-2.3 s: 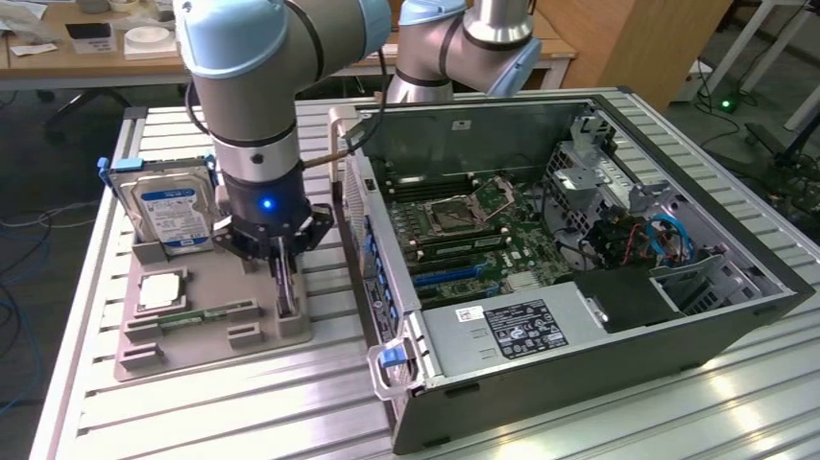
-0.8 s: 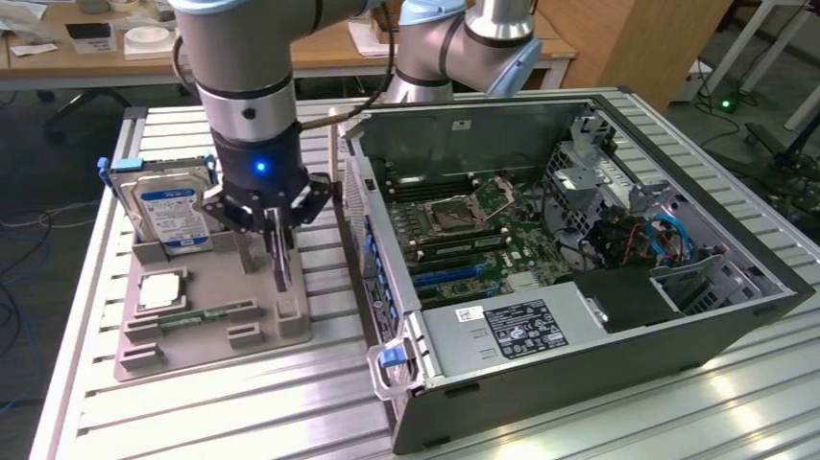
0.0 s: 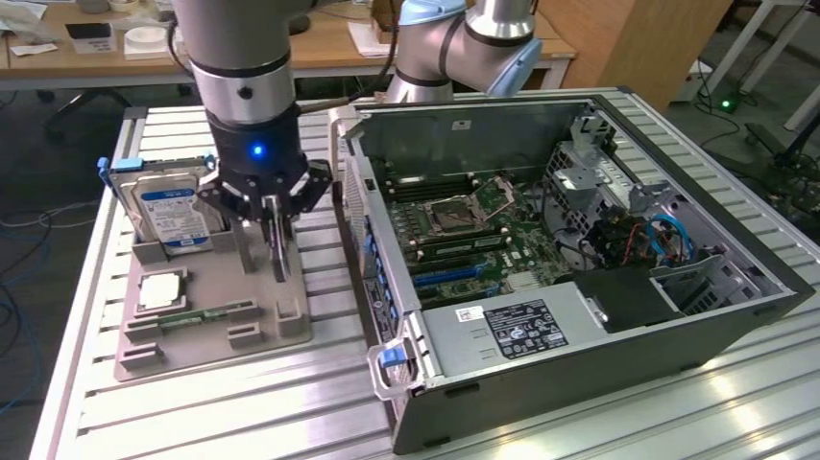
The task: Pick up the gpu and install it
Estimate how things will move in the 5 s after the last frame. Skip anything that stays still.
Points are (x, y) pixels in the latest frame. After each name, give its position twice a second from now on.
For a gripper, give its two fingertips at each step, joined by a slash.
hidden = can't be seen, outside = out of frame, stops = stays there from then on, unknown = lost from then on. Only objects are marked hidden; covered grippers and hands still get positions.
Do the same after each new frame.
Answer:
graphics card: (277, 234) (275, 226) (273, 218) (271, 207) (269, 193) (266, 175) (263, 157) (260, 139) (258, 123) (256, 112) (254, 105)
gripper: (286, 235)/(270, 237) (285, 227)/(268, 230) (284, 220)/(267, 222) (283, 211)/(265, 213) (281, 198)/(263, 200) (278, 182)/(260, 184) (276, 165)/(256, 167) (273, 147)/(253, 149) (271, 132)/(250, 134) (269, 121)/(248, 122) (269, 116)/(247, 118)

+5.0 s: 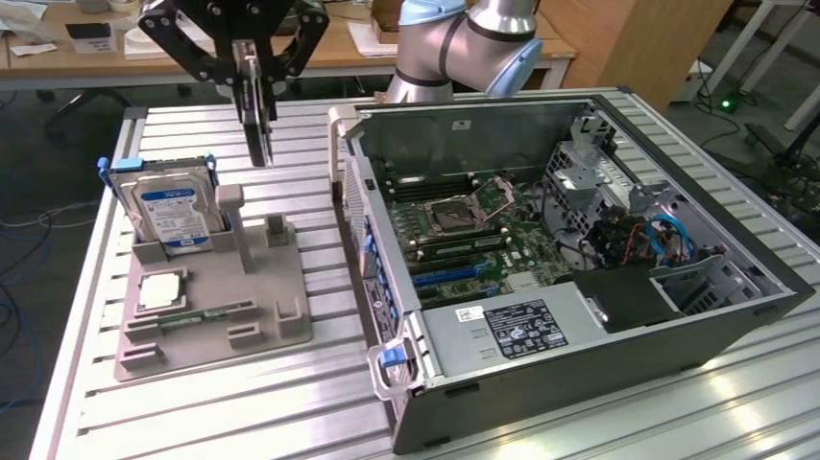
graphics card: (254, 105) (254, 108) (255, 111) (258, 112) (264, 112) (273, 112) (281, 112) (289, 112) (296, 112) (302, 112) (308, 112)
gripper: (269, 116)/(247, 118) (269, 119)/(248, 121) (270, 124)/(248, 126) (272, 124)/(250, 126) (279, 124)/(258, 126) (287, 124)/(266, 125) (293, 124)/(273, 125) (300, 124)/(279, 125) (307, 123)/(286, 125) (312, 123)/(291, 125) (316, 123)/(296, 125)

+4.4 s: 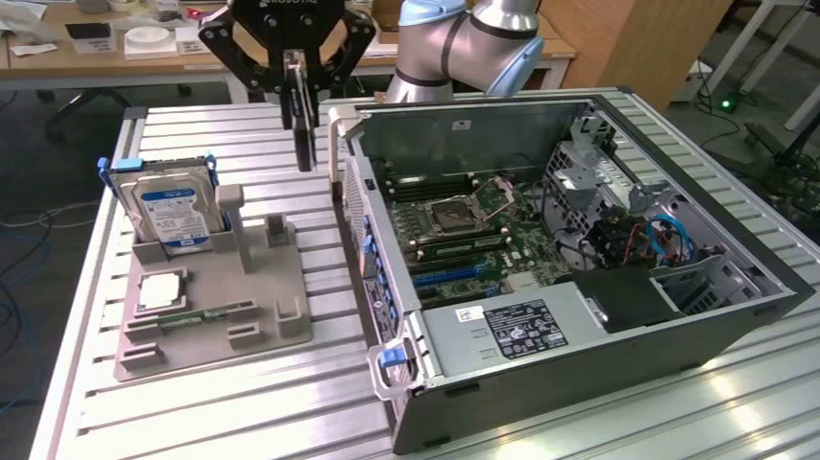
graphics card: (301, 112) (307, 112) (313, 112) (319, 112) (326, 113) (333, 113) (340, 114) (346, 114) (353, 114) (361, 114) (369, 114)
gripper: (311, 123)/(290, 125) (315, 123)/(295, 125) (321, 123)/(301, 124) (327, 123)/(307, 124) (332, 123)/(312, 124) (338, 122)/(319, 124) (345, 122)/(325, 124) (351, 122)/(332, 124) (358, 122)/(339, 123) (364, 122)/(345, 123) (370, 122)/(352, 123)

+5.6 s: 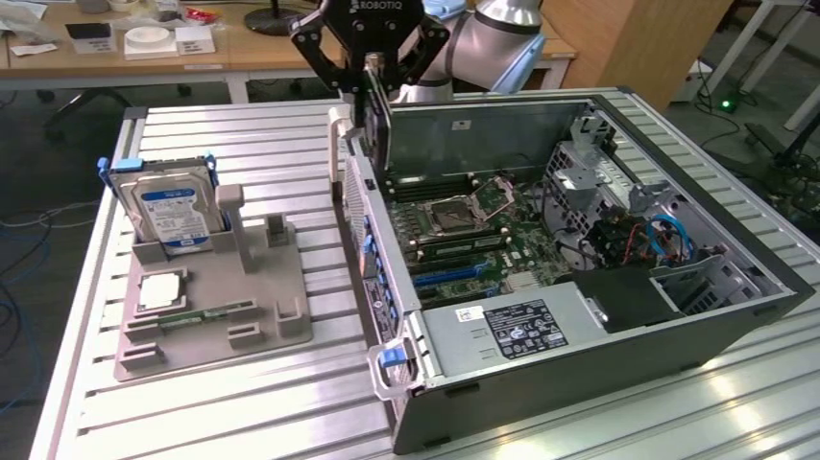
graphics card: (377, 114) (385, 115) (392, 115) (400, 115) (409, 115) (418, 115) (427, 115) (436, 115) (445, 115) (454, 115) (462, 115)
gripper: (378, 122)/(359, 123) (385, 121)/(367, 123) (393, 121)/(375, 122) (399, 121)/(382, 122) (408, 121)/(390, 122) (416, 121)/(398, 122) (423, 120)/(406, 122) (431, 120)/(414, 121) (439, 120)/(422, 121) (446, 119)/(429, 121) (454, 119)/(438, 120)

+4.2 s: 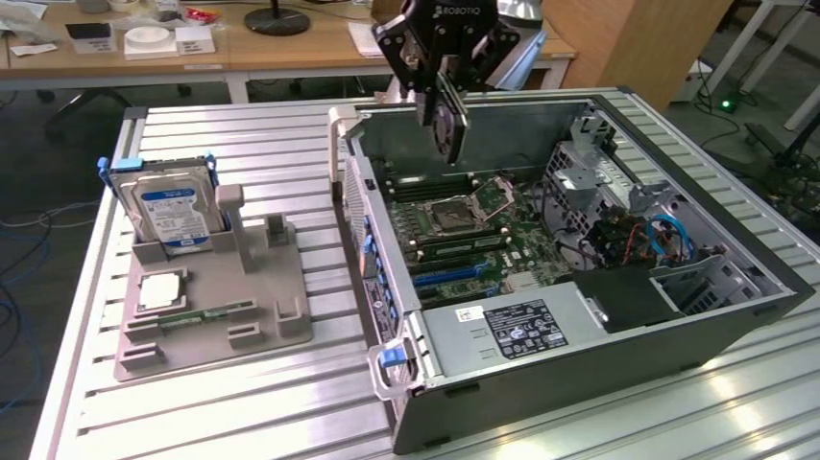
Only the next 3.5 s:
graphics card: (448, 115) (457, 115) (466, 115) (474, 115) (483, 115) (493, 115) (504, 114) (516, 114)
gripper: (442, 120)/(425, 121) (449, 119)/(432, 121) (458, 119)/(441, 120) (466, 119)/(450, 120) (474, 118)/(458, 119) (482, 118)/(466, 119) (490, 117)/(474, 119) (504, 116)/(489, 118)

